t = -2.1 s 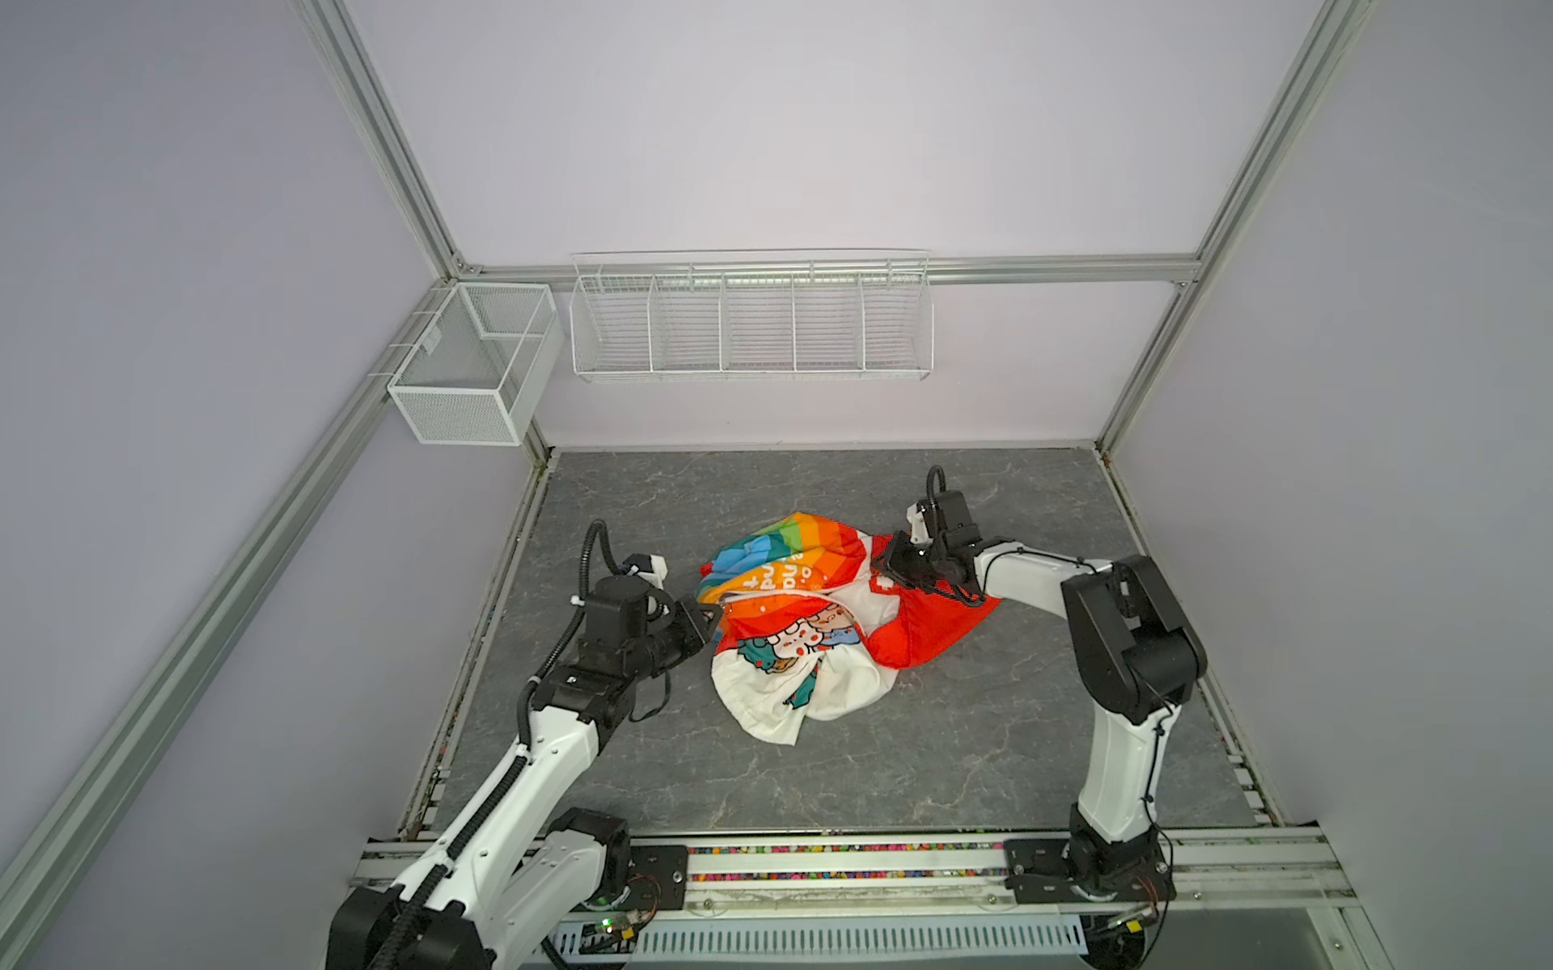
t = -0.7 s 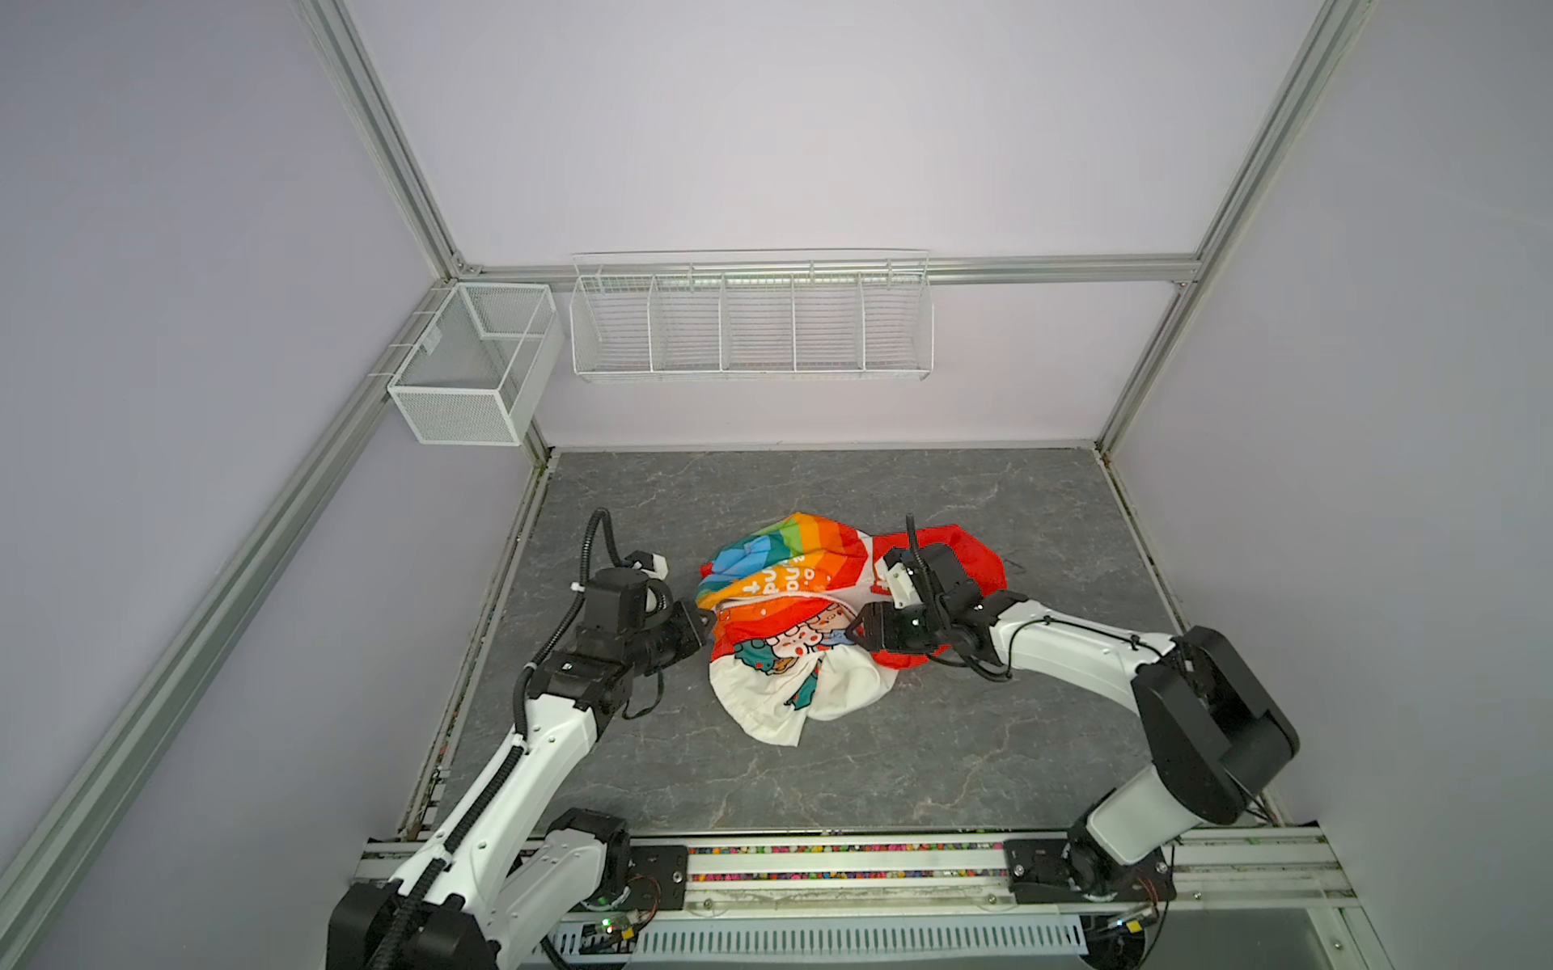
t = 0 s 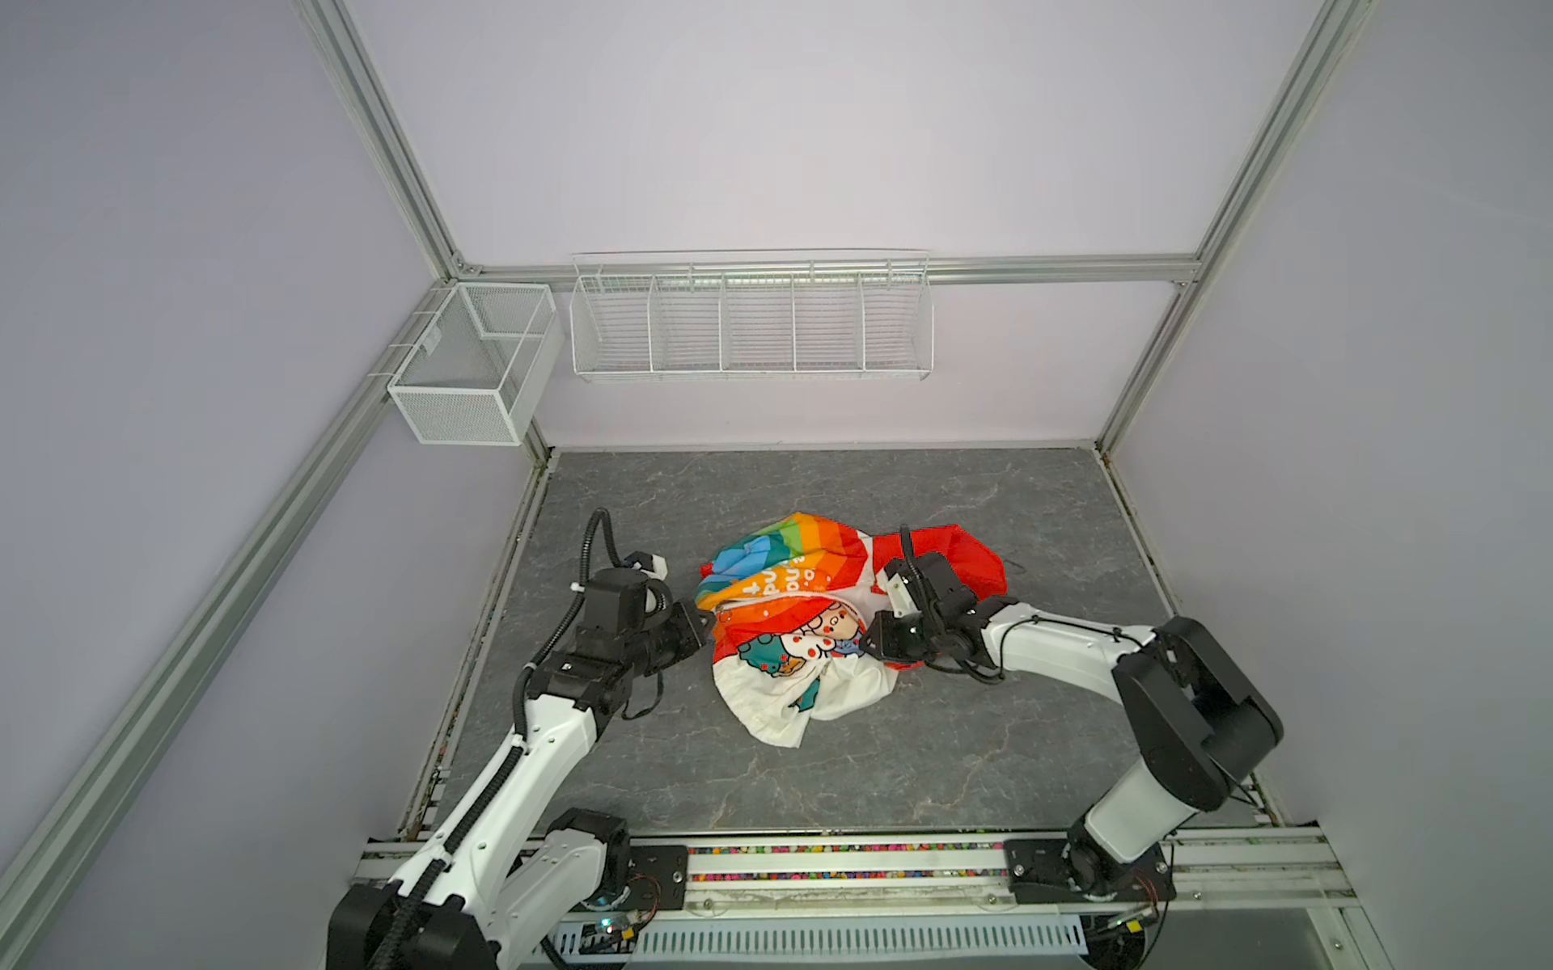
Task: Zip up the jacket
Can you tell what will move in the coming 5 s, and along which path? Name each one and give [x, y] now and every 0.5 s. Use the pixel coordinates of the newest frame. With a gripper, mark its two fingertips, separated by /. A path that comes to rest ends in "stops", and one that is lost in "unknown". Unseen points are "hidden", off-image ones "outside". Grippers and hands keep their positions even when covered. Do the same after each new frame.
robot's right gripper: [860, 644]/[868, 645] [894, 605]/[900, 604] [884, 618]/[910, 616] [900, 662]/[928, 666] [927, 615]/[930, 616] [945, 566]/[947, 567] [934, 558]/[958, 568] [833, 569]/[862, 571] [766, 583]/[787, 595] [733, 585]/[754, 599] [733, 588]/[737, 591]

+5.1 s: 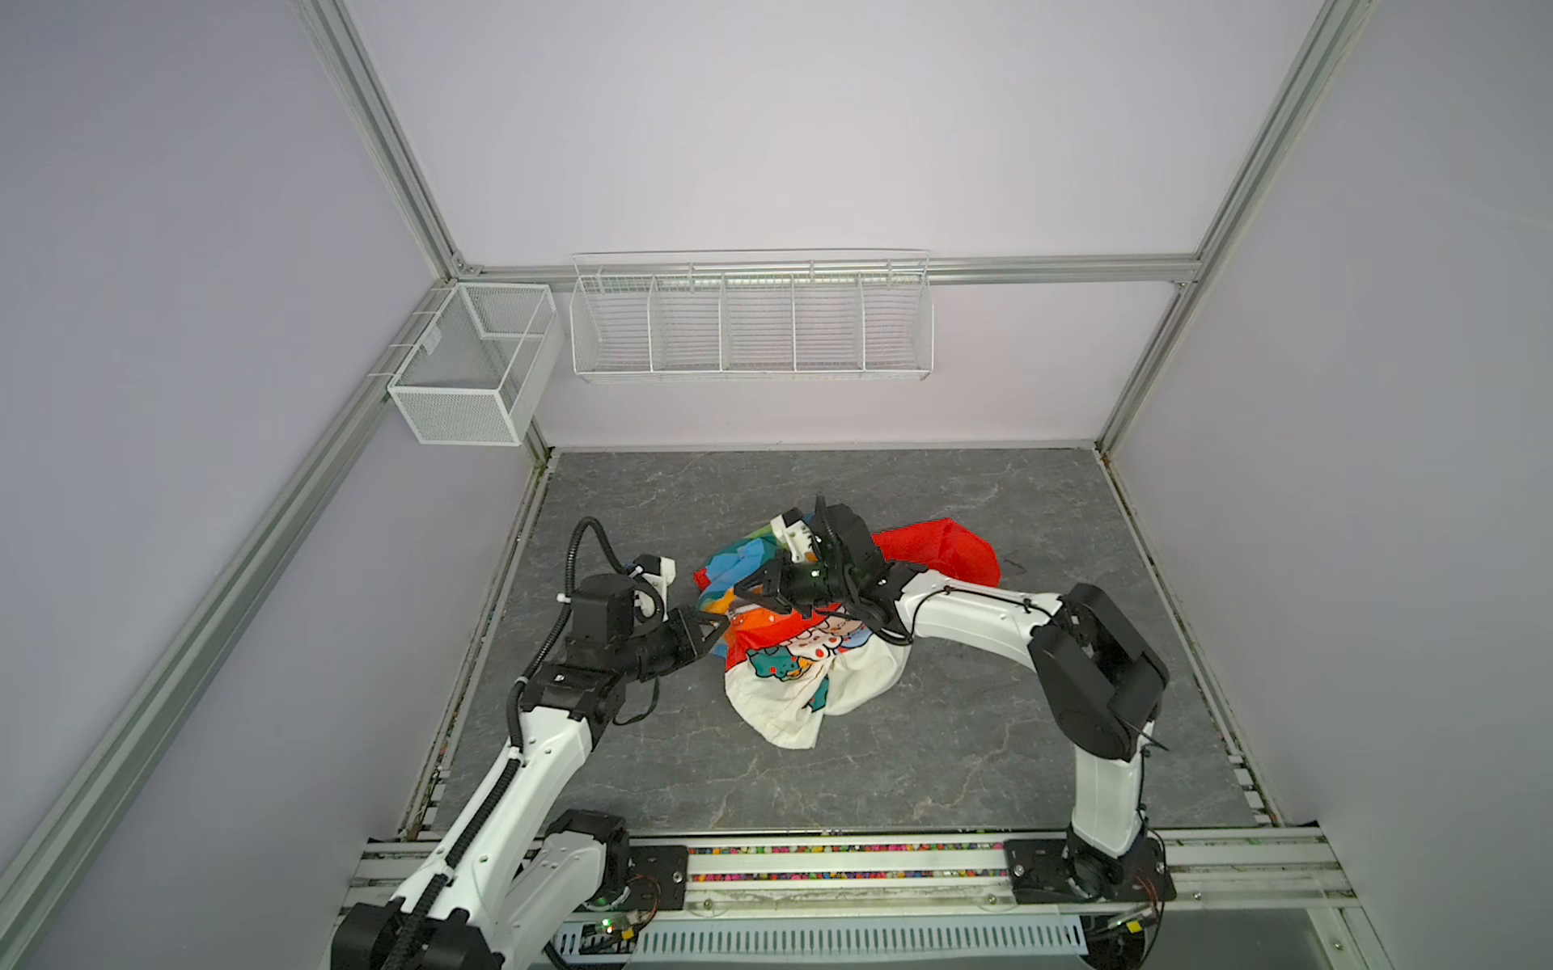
robot's left gripper: [724, 623]/[725, 622] [714, 626]/[728, 619] [718, 615]/[732, 610] [725, 611]/[726, 611] [734, 616]/[735, 615] [750, 617]/[750, 616] stops
robot's right gripper: [733, 589]/[735, 590] [730, 584]/[732, 585] [729, 581]/[730, 582] [731, 583]/[734, 586] [754, 595]/[769, 604] [761, 607]/[774, 618] [763, 606]/[772, 622] [760, 600]/[763, 618] stops

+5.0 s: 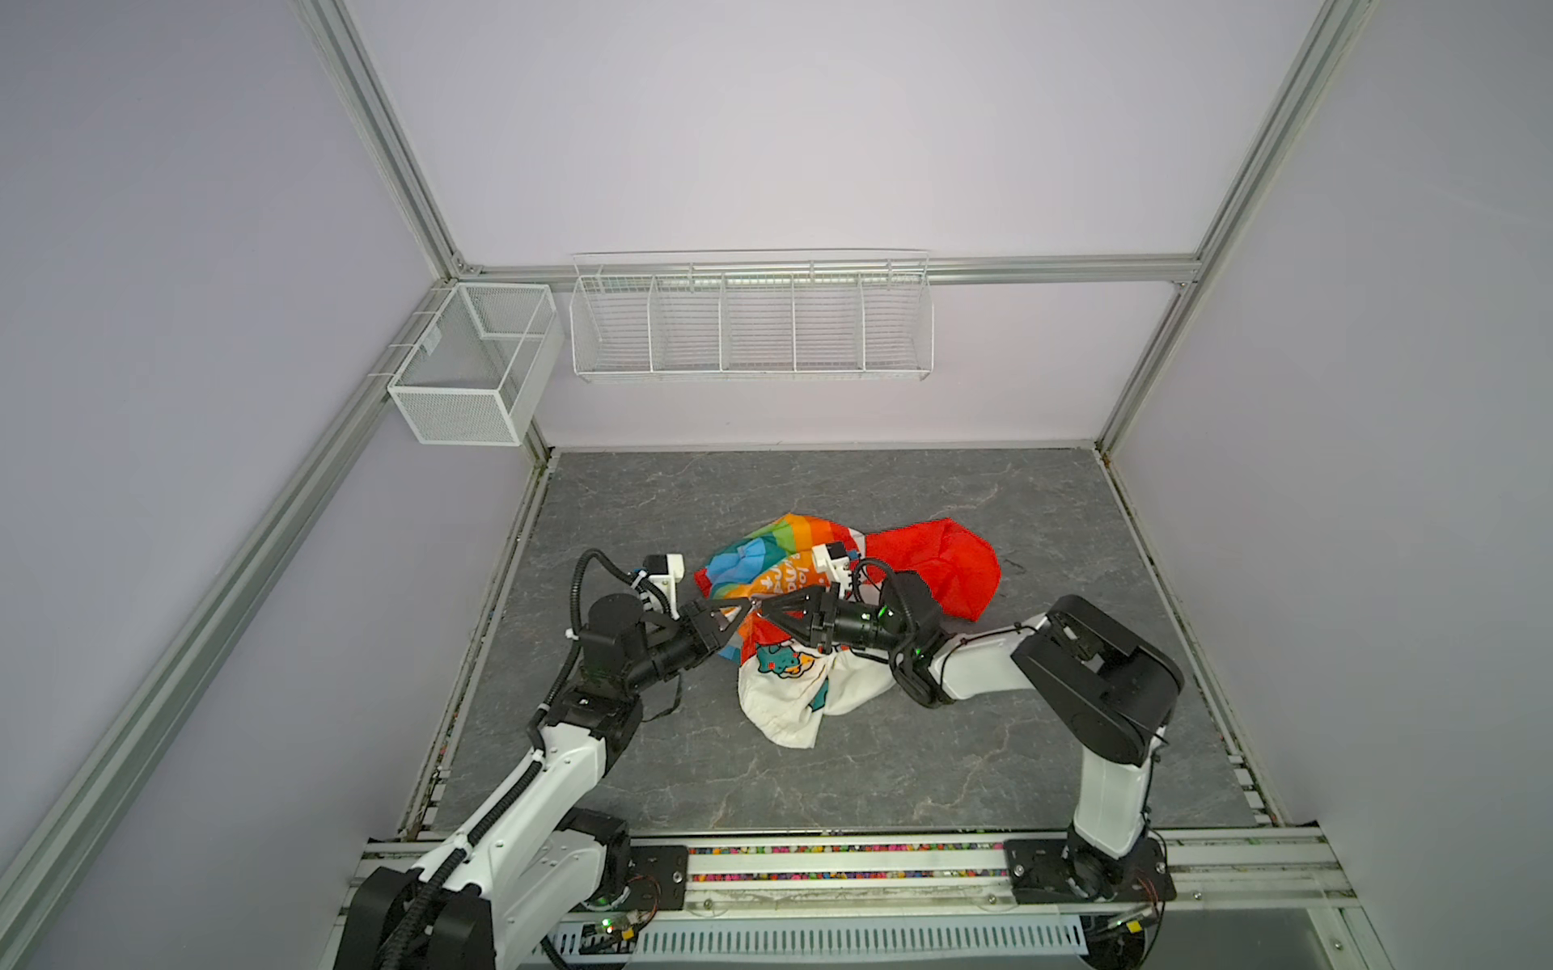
rainbow jacket with red hood: [844, 611] [843, 611] [842, 611] [835, 614] [827, 616] [826, 616] [827, 600] [838, 504] [841, 555] [832, 597] [832, 597]
robot's left gripper: [747, 605]/[748, 604] [747, 605]/[747, 605] [742, 612]/[747, 608] [742, 612]/[743, 611] [733, 613]/[733, 612] [721, 623]/[723, 622] [722, 611]/[723, 610] [721, 402]/[722, 402] [702, 608]/[718, 601] [618, 578]/[680, 562] [576, 597]/[641, 577]
robot's right gripper: [762, 603]/[762, 609] [761, 608]/[761, 609] [764, 608]/[765, 609] [779, 606]/[780, 607] [832, 567]/[833, 567] [899, 548]/[901, 549] [908, 535]/[910, 536] [964, 395]/[965, 396] [952, 571]/[964, 578] [1034, 515]/[1083, 537] [1065, 560]/[1122, 580]

